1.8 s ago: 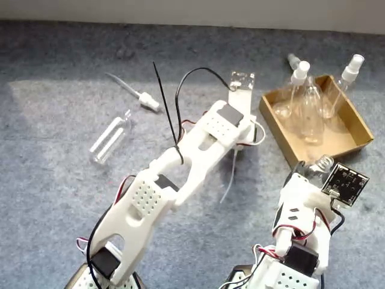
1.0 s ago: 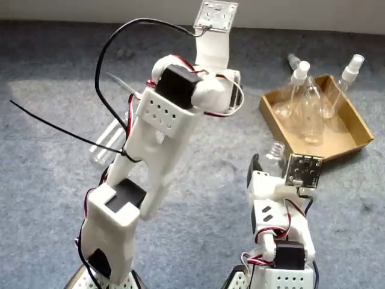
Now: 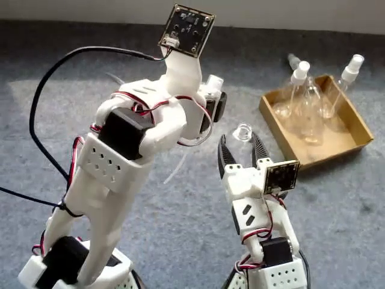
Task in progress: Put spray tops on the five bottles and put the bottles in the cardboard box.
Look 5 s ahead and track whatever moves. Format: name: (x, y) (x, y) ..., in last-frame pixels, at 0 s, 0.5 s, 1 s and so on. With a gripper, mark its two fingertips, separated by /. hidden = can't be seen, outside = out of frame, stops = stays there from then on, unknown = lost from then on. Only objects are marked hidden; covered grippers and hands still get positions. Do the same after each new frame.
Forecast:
white spray top with tube: (200, 117) (205, 87) (214, 92) (211, 93) (212, 96) (212, 91) (208, 83) (205, 78) (214, 84) (217, 90) (222, 114)
clear plastic bottle: (242, 150) (242, 150) (241, 151) (235, 151) (232, 153) stops
left gripper: (200, 94)/(217, 101) (206, 65)/(226, 69) (208, 73)/(235, 81) (198, 72)/(227, 80) (199, 76)/(228, 84) (200, 73)/(226, 79) (193, 66)/(221, 69) (188, 62)/(218, 64) (200, 66)/(227, 70) (204, 73)/(228, 76) (210, 100)/(234, 102)
right gripper: (223, 134)/(253, 131) (223, 134)/(253, 131) (223, 136)/(251, 133) (216, 141)/(244, 131) (213, 144)/(240, 132) stops

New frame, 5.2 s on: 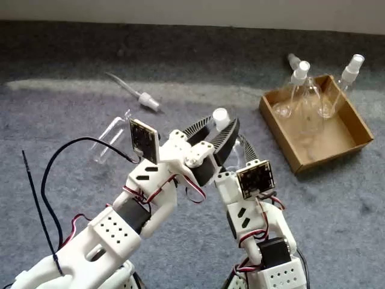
white spray top with tube: (225, 128) (226, 132) (226, 136) (226, 136) (225, 140) (227, 139) (228, 138) (228, 137) (227, 138) (227, 140) (228, 142)
left gripper: (213, 116)/(237, 118) (215, 118)/(238, 123) (215, 121)/(238, 127) (216, 121)/(238, 127) (215, 124)/(238, 129) (218, 122)/(240, 129) (221, 121)/(242, 128) (221, 122)/(241, 129) (219, 124)/(240, 130) (220, 125)/(241, 132) (221, 126)/(242, 135)

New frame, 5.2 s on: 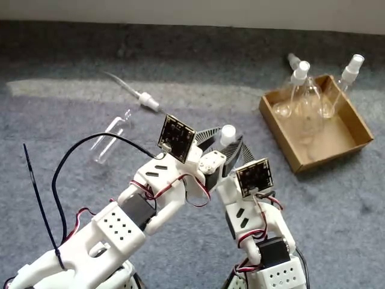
white spray top with tube: (229, 143) (228, 137) (235, 135) (250, 131) (253, 130) (242, 131) (232, 133) stops
clear plastic bottle: (230, 158) (233, 157) (238, 156) (248, 153) (252, 153) (242, 153) (233, 155) stops
left gripper: (221, 127)/(242, 135) (217, 133)/(245, 143) (220, 135)/(245, 146) (208, 137)/(230, 147) (203, 127)/(221, 134) (198, 111)/(207, 116) (203, 116)/(211, 121) (213, 126)/(220, 131) (215, 131)/(222, 136) (214, 136)/(222, 140) (210, 141)/(218, 143)
right gripper: (213, 146)/(239, 138) (216, 145)/(243, 137) (220, 143)/(247, 136) (232, 138)/(262, 134) (236, 137)/(265, 133) (225, 139)/(253, 133) (215, 143)/(242, 133) (212, 145)/(238, 134) (213, 145)/(240, 134) stops

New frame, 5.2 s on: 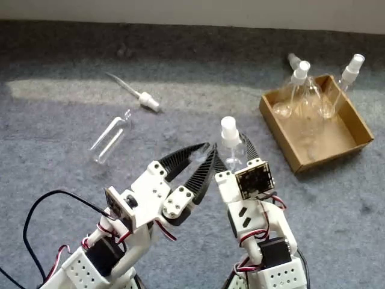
white spray top with tube: (231, 135) (248, 134) (266, 134) (298, 131) (331, 123) (359, 115) (365, 112) (365, 104) (368, 95) (369, 96) (370, 101)
clear plastic bottle: (232, 156) (248, 156) (265, 156) (294, 154) (322, 144) (344, 134) (347, 128) (347, 122) (351, 115) (352, 116) (352, 121)
left gripper: (209, 143)/(216, 144) (177, 126)/(184, 129) (150, 123)/(157, 126) (123, 128)/(131, 130) (121, 142)/(130, 144) (123, 154)/(132, 155) (127, 161)/(135, 162) (128, 158)/(136, 159) (128, 152)/(137, 153) stops
right gripper: (214, 144)/(242, 133) (232, 144)/(260, 137) (249, 144)/(279, 142) (277, 134)/(312, 135) (308, 124)/(344, 128) (338, 111)/(372, 120) (343, 108)/(373, 120) (342, 103)/(368, 116) (348, 95)/(371, 109) (350, 97)/(372, 110) (352, 98)/(373, 116)

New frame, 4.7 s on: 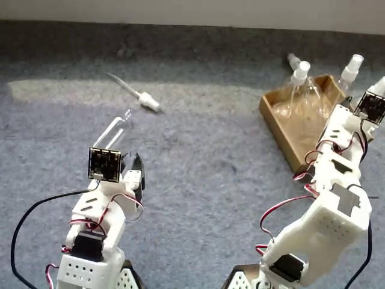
white spray top with tube: (370, 96) (371, 105) (369, 104) hidden hidden hidden hidden (366, 109) stops
clear plastic bottle: (353, 116) (351, 123) (350, 126) hidden hidden hidden hidden (349, 128) stops
left gripper: (128, 152)/(137, 153) (128, 152)/(137, 153) (128, 152)/(137, 153) (128, 152)/(137, 153) (128, 152)/(137, 153) (128, 152)/(137, 153) (110, 152)/(119, 152) (92, 152)/(101, 151) (93, 153)/(101, 153) (95, 152)/(104, 153) (91, 148)/(101, 152)
right gripper: (350, 96)/(372, 110) (353, 99)/(374, 120) (348, 104)/(373, 129) (350, 101)/(375, 127) (346, 109)/(369, 132) (345, 112)/(369, 133) (318, 117)/(343, 129) (290, 122)/(317, 125) (245, 139)/(264, 139) (216, 153)/(228, 151) (215, 157)/(227, 156)

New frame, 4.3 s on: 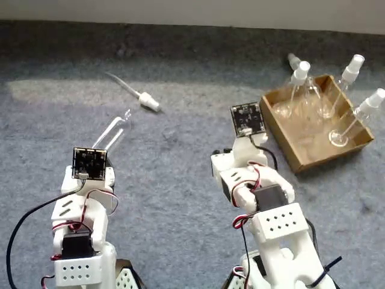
clear plastic bottle: (111, 138) (111, 138) (111, 138) (111, 138) (111, 138) (111, 138) (111, 140) (113, 145) (120, 150) (152, 158) (184, 167)
left gripper: (96, 154)/(105, 154) (93, 150)/(102, 152) (89, 146)/(100, 151) (86, 141)/(97, 149) (93, 141)/(111, 154) (98, 135)/(121, 150) (102, 132)/(125, 146) (106, 138)/(124, 151) (115, 144)/(130, 156) (148, 153)/(163, 164) (180, 163)/(196, 172)
right gripper: (216, 151)/(229, 149) (216, 155)/(228, 154) (215, 160)/(227, 159) (215, 164)/(226, 163) stops

